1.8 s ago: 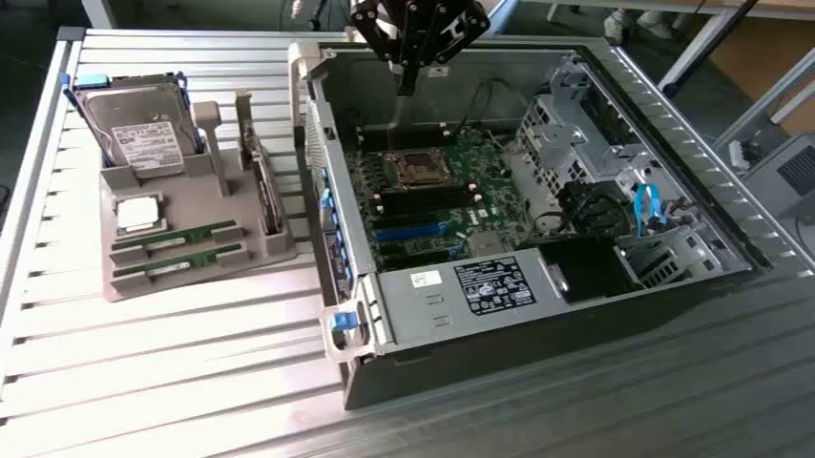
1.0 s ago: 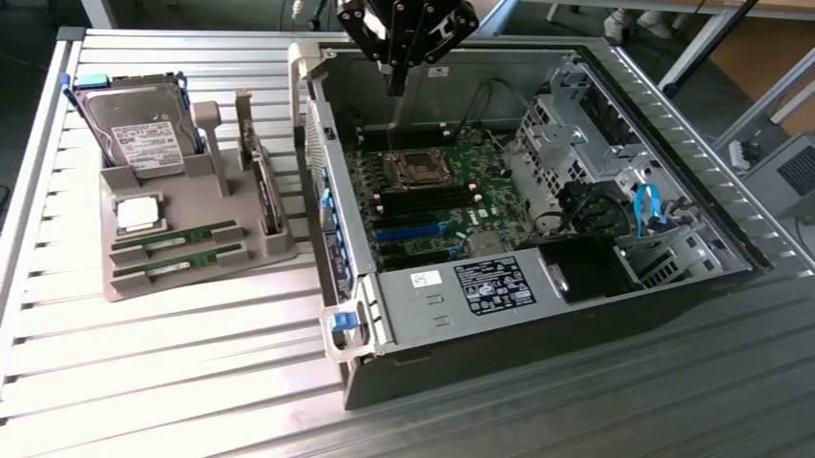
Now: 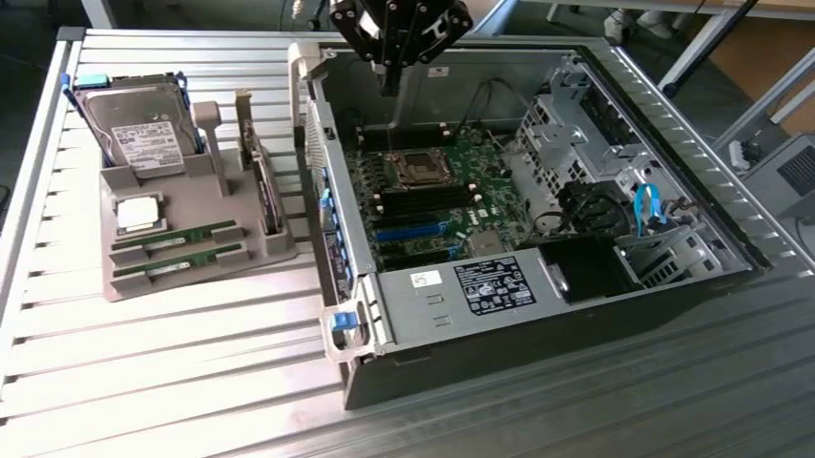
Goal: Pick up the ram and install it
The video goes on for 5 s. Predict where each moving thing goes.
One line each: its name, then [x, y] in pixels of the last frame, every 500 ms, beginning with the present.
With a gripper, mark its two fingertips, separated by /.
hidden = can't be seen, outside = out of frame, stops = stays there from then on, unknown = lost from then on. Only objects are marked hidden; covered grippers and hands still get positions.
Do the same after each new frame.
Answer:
gripper: [391, 92]/[388, 92] [388, 92]/[385, 92] [386, 92]/[383, 92] [384, 92]/[381, 92] [381, 92]/[378, 92] [377, 92]/[375, 92] [353, 93]/[350, 93] [342, 93]/[339, 93] [330, 94]/[327, 94] [322, 94]/[319, 94] [312, 94]/[309, 94]

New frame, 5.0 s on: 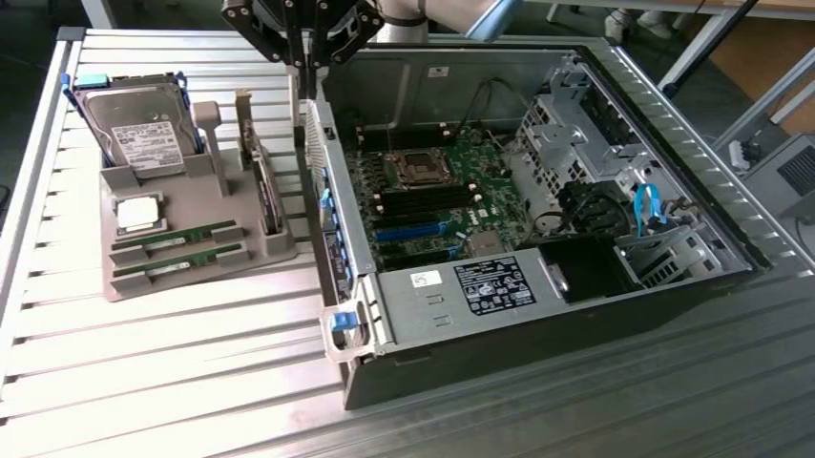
gripper: [312, 94]/[309, 94] [302, 95]/[299, 95] [293, 95]/[290, 95] [284, 95]/[281, 95] [274, 96]/[271, 96] [261, 96]/[258, 96] [249, 96]/[246, 96] [238, 97]/[234, 97] [229, 97]/[226, 97] [220, 97]/[216, 97] [212, 98]/[208, 98]

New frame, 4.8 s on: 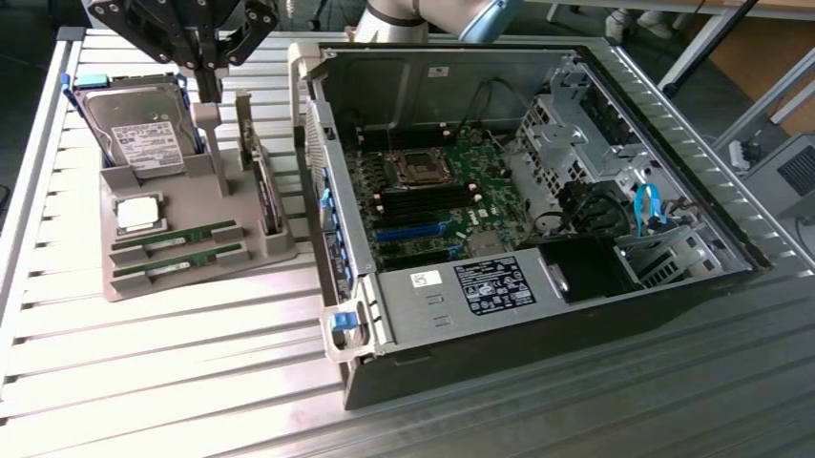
gripper: [216, 98]/[213, 98] [208, 98]/[205, 98] [208, 98]/[204, 98] [208, 100]/[205, 100] [208, 102]/[205, 102] [208, 105]/[205, 105] [208, 109]/[205, 109] stops

